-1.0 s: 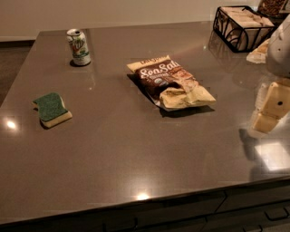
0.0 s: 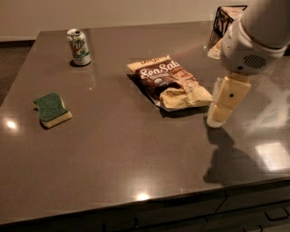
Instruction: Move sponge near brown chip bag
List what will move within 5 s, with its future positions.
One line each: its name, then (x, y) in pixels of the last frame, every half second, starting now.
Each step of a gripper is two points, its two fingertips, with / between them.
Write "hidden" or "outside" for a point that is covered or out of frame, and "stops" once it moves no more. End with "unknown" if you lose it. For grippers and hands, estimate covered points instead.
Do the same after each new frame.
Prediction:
green and yellow sponge: (52, 110) (52, 110) (52, 110) (52, 110) (52, 110) (52, 110) (52, 110) (53, 108) (56, 104) (73, 94) (90, 83)
robot gripper: (214, 124)/(209, 55) (177, 117)/(178, 56) (142, 114)/(150, 58) (110, 116)/(123, 63) (83, 125)/(98, 71) (60, 133)/(76, 79) (44, 140)/(60, 86) (50, 130)/(59, 96) (56, 119)/(63, 96) (75, 109)/(81, 87) (95, 99)/(100, 77)

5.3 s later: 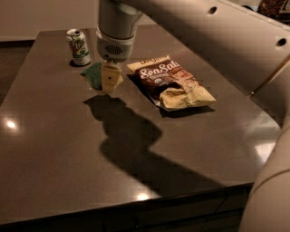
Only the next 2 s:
green and yellow sponge: (101, 77) (113, 76) (125, 76) (129, 80) (116, 95)
robot gripper: (108, 92)/(112, 71) (121, 90)/(124, 70) (134, 88)/(137, 69) (142, 89)/(145, 65) (142, 95)/(145, 57)

